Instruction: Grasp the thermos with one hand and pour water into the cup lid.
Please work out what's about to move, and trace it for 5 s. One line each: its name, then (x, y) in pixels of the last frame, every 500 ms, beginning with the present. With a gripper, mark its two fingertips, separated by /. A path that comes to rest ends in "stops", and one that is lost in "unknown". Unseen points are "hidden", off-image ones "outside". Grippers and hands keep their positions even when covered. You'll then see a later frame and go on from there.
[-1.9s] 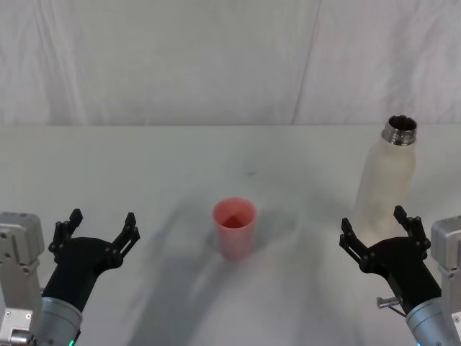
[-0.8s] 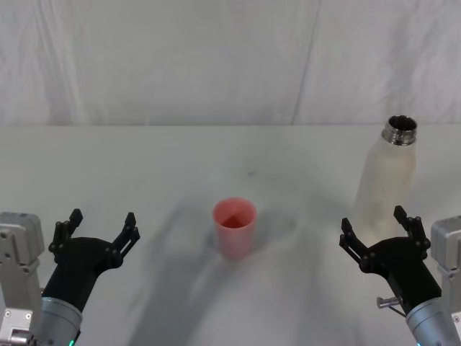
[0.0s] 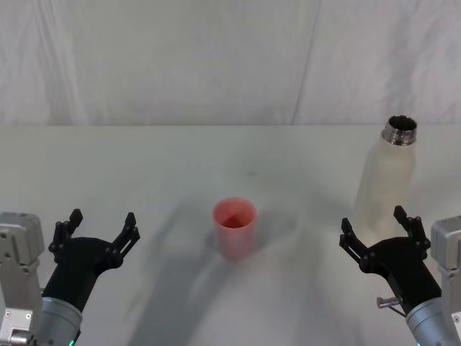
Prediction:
robot's right gripper: (345, 220)/(395, 210) (357, 213)/(406, 208) (361, 206)/(409, 204) (358, 200)/(405, 196) (359, 194)/(405, 190) (358, 187)/(403, 183) (358, 186)/(403, 183) (359, 186)/(402, 183) (359, 186)/(402, 183) (359, 186)/(402, 183) (360, 176)/(402, 172)

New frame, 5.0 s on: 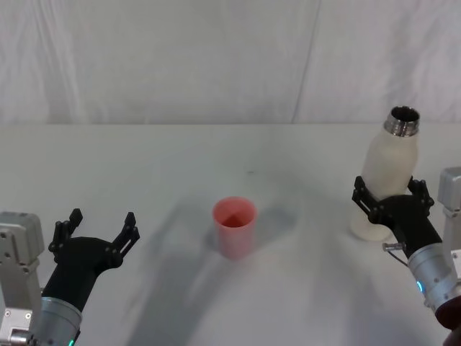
cream thermos bottle: (386, 176) (395, 150) (388, 143) (372, 140) (347, 142) (332, 145) (325, 152) (321, 160) (317, 168) (312, 169) (307, 169)
robot's right gripper: (360, 176)/(402, 172) (367, 153)/(412, 146) (367, 147)/(412, 137) (343, 151)/(385, 127) (319, 154)/(355, 121) (311, 159)/(342, 123) (309, 174)/(334, 136) (304, 186)/(322, 148) (306, 183)/(319, 145) (302, 184)/(313, 146) (298, 184)/(307, 146)

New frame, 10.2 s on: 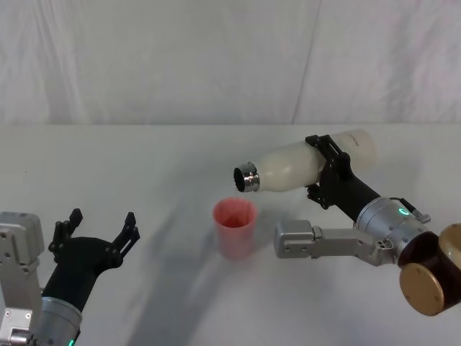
cream thermos bottle: (308, 162) (308, 162) (308, 162) (309, 163) (310, 155) (315, 143) (332, 139) (359, 139) (384, 145) (395, 157) (391, 167)
robot's right gripper: (300, 178)/(308, 140) (300, 178)/(308, 140) (301, 178)/(308, 140) (301, 179)/(309, 141) (296, 175)/(318, 136) (299, 157)/(329, 121) (310, 151)/(348, 121) (335, 152)/(377, 131) (361, 152)/(404, 140) (369, 164)/(411, 156) (364, 172)/(404, 165)

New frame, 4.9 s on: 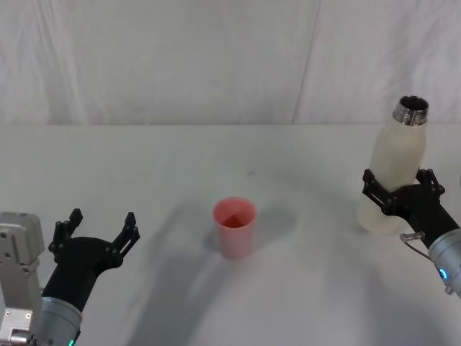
cream thermos bottle: (393, 167) (383, 170) (379, 172) (377, 174) (375, 175) (374, 176) stops
robot's right gripper: (367, 171)/(407, 164) (357, 175)/(397, 168) (353, 177)/(393, 170) (351, 179)/(390, 171) (350, 179)/(389, 171) (350, 179)/(391, 171) (348, 181)/(389, 173) (349, 182)/(390, 174) (353, 183)/(395, 175) (355, 187)/(397, 179) (353, 189)/(396, 180)

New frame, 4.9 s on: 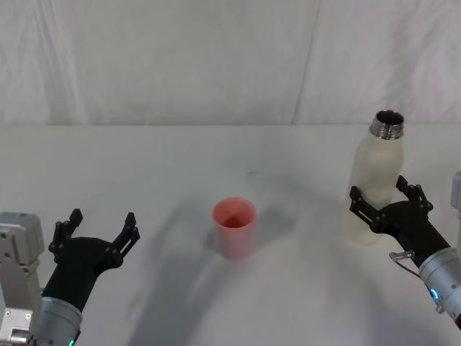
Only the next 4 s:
robot's right gripper: (353, 188)/(395, 180) (356, 192)/(399, 183) (361, 199)/(405, 190) (352, 217)/(396, 206) (335, 230)/(378, 217) (328, 231)/(371, 217) stops

